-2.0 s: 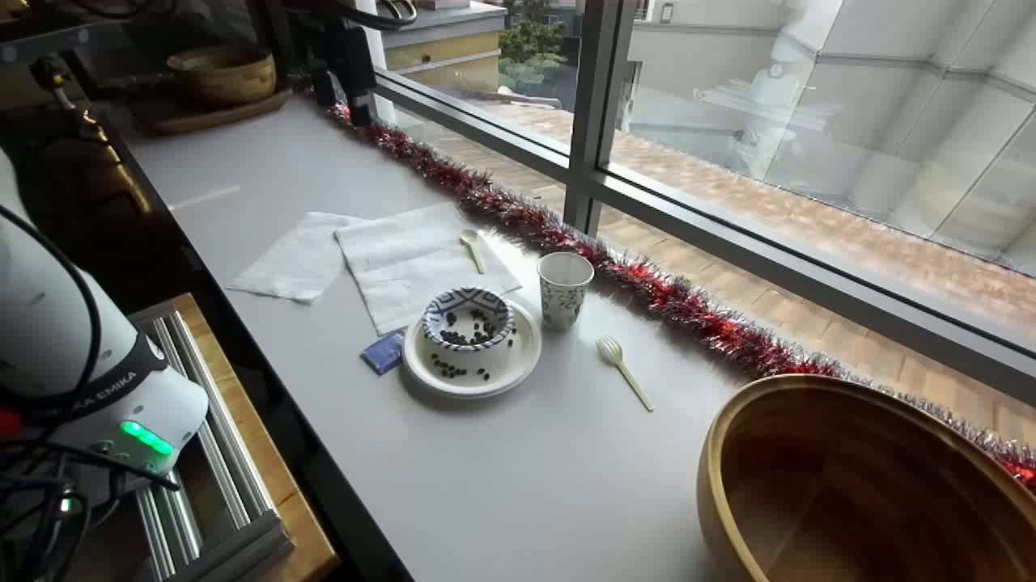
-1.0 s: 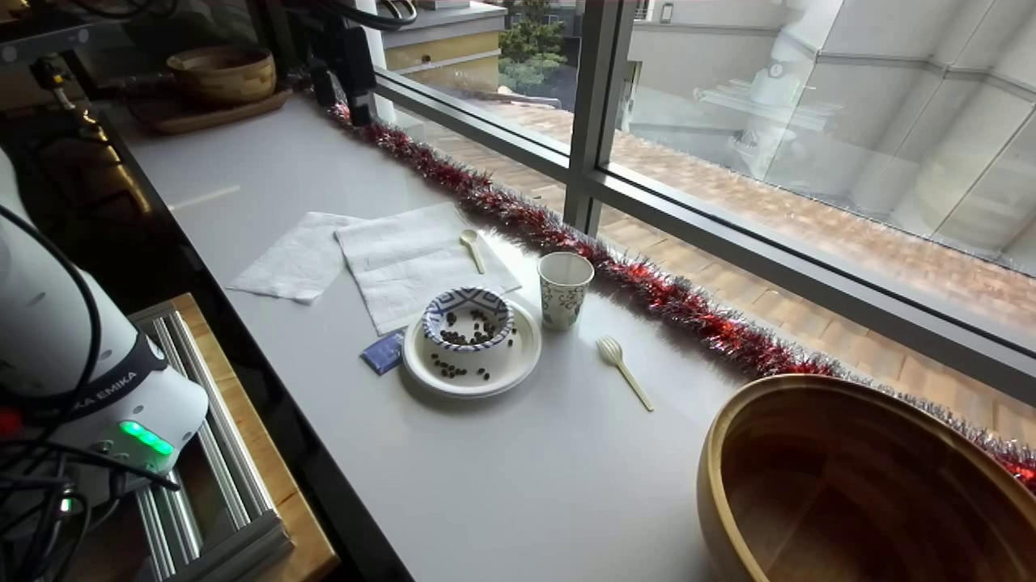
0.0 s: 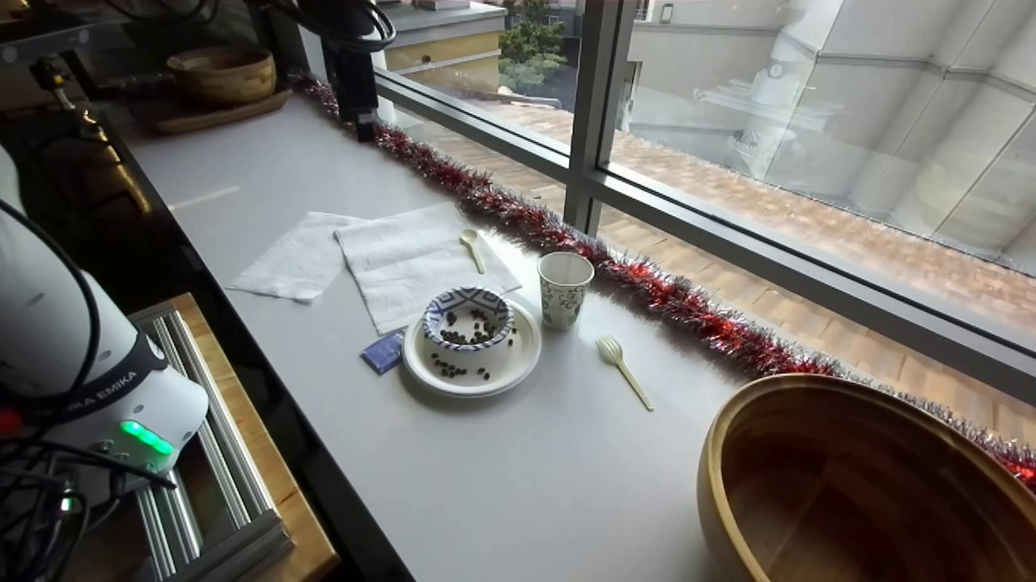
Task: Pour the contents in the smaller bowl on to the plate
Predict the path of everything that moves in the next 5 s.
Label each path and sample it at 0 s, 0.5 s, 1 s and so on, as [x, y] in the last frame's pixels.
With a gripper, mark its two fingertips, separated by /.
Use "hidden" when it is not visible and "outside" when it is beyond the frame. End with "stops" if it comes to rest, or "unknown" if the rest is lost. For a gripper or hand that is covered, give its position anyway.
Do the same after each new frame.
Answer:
gripper: [367, 140]/[351, 122] [414, 173]/[416, 155] [457, 214]/[458, 197] [482, 260]/[478, 244] [484, 282]/[480, 265] [480, 290]/[476, 274] [476, 298]/[473, 288] [475, 300]/[472, 291] [474, 304]/[472, 297] stops

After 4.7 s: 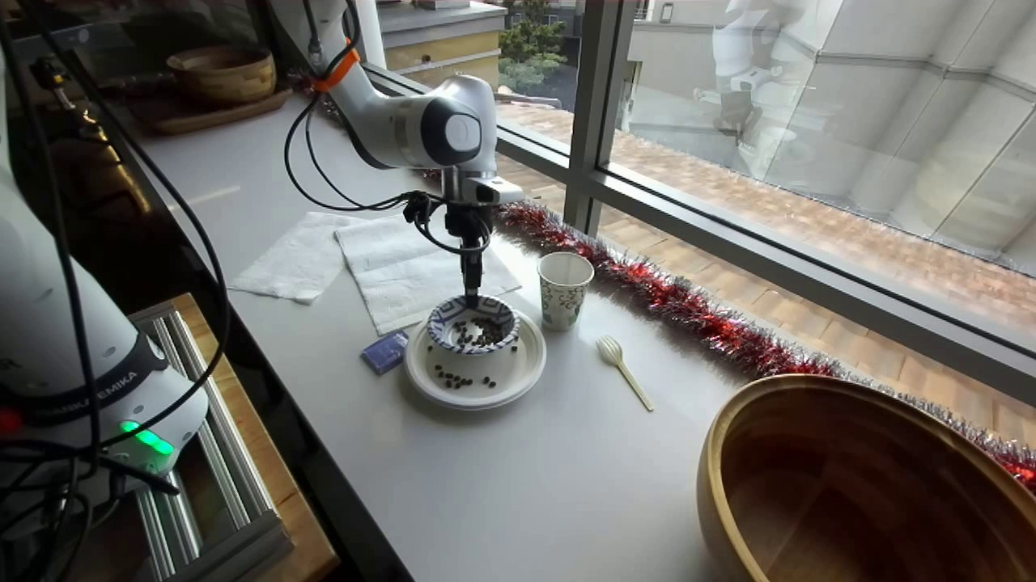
gripper: [473, 306]/[472, 304] [474, 304]/[474, 304] [468, 302]/[467, 301] [465, 301]/[465, 300] [467, 302]/[467, 301] [467, 306]/[466, 305] [471, 308]/[466, 298] [473, 315]/[465, 298] [469, 324]/[463, 306] stops

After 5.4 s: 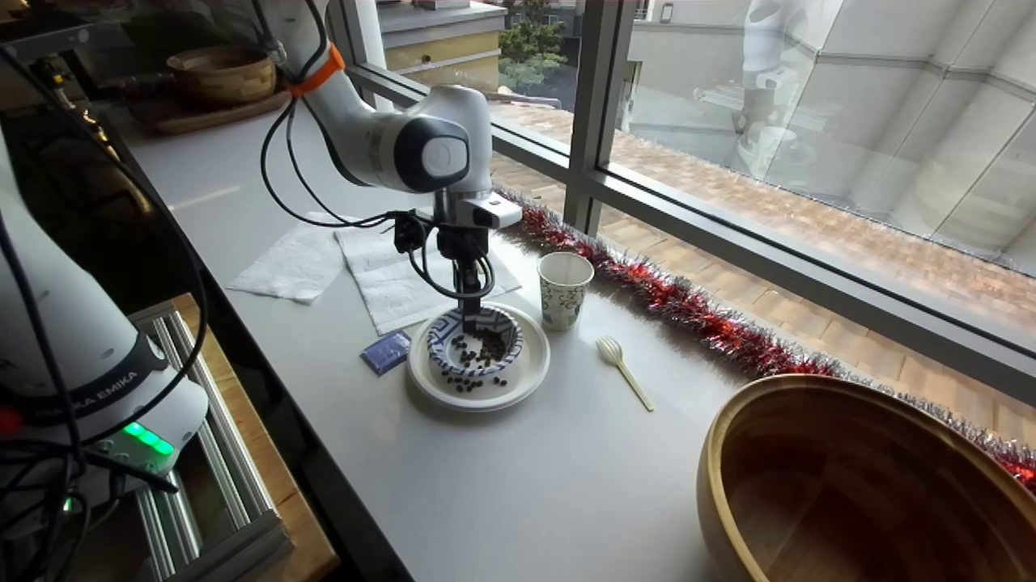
small blue-patterned paper bowl: [474, 344] [476, 348] [476, 349] [473, 338] [470, 328] [467, 312] [462, 294] [454, 283] [452, 296] [455, 302] [462, 295]
dark coffee beans: [487, 349] [489, 353] [489, 354] [484, 347] [479, 341] [475, 328] [472, 311] [467, 303] [453, 315] [452, 324] [463, 326]
gripper: [470, 330]/[465, 317] [469, 325]/[469, 324] [471, 323]/[471, 322] [461, 312]/[461, 311] [463, 298]/[463, 297] [457, 275]/[456, 273] [451, 257]/[450, 256] [440, 252]/[439, 250] [438, 261]/[436, 259] [440, 271]/[439, 270] [447, 266]/[446, 264]

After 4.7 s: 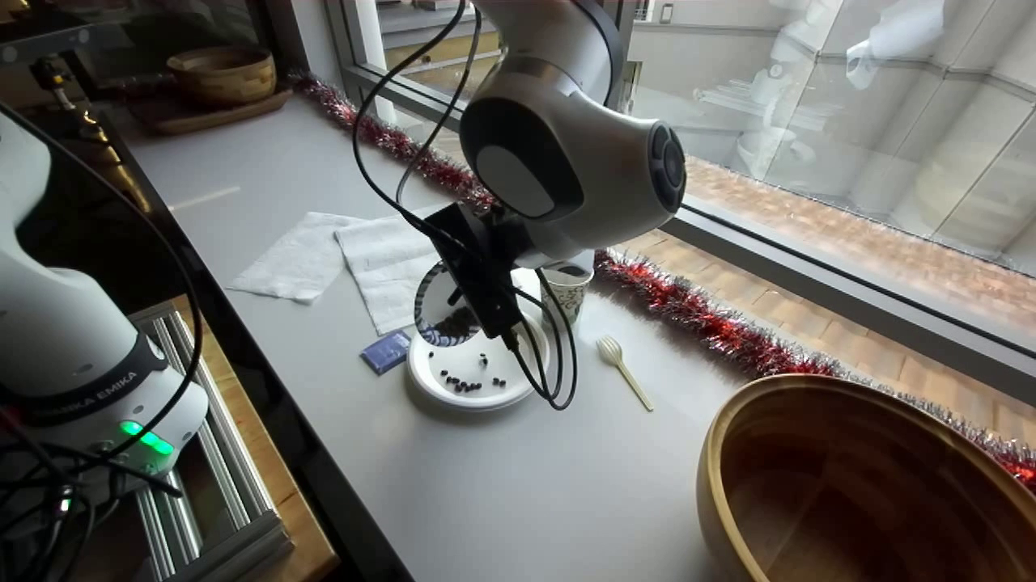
small blue-patterned paper bowl: [458, 301] [464, 292] [463, 288] [464, 288] [464, 282] [461, 272] [460, 249] [474, 241] [481, 241] [490, 228] [503, 225]
dark coffee beans: [455, 325] [467, 326] [477, 348] stops
gripper: [443, 271]/[442, 269] [447, 264]/[446, 262] [446, 264]/[445, 262] [449, 266]/[448, 264] [456, 260]/[455, 259] [442, 246]/[440, 245] [434, 224]/[433, 224] [451, 220]/[450, 219] [453, 225]/[452, 224] [460, 217]/[459, 216] [473, 218]/[471, 218]

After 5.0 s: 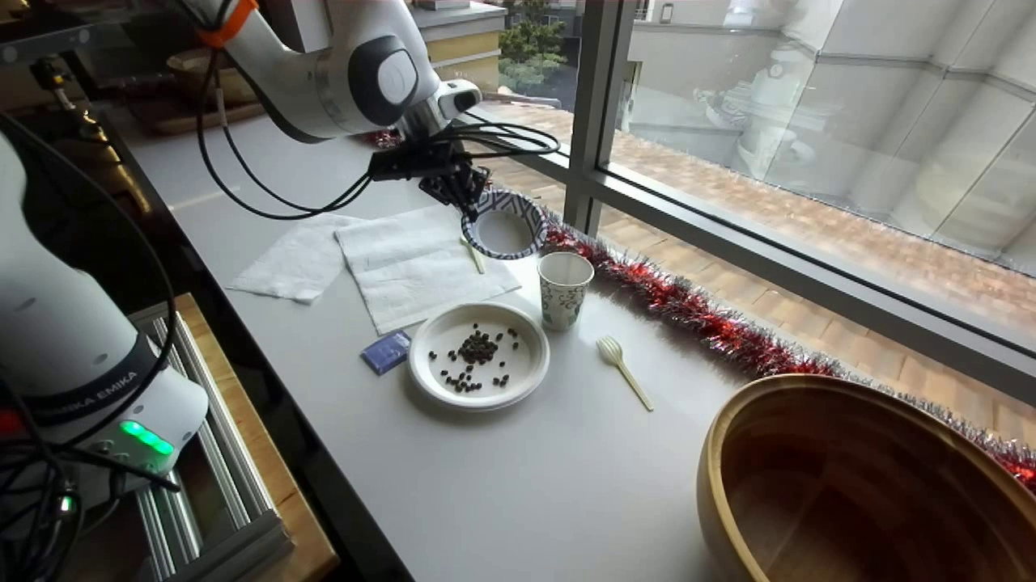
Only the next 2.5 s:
small blue-patterned paper bowl: [503, 225] [511, 240] [520, 251] [531, 256] stops
gripper: [473, 218]/[471, 218] [479, 233]/[478, 233] [493, 243]/[492, 243] [502, 248]/[501, 248] [510, 245]/[495, 247] [483, 218]/[450, 214]

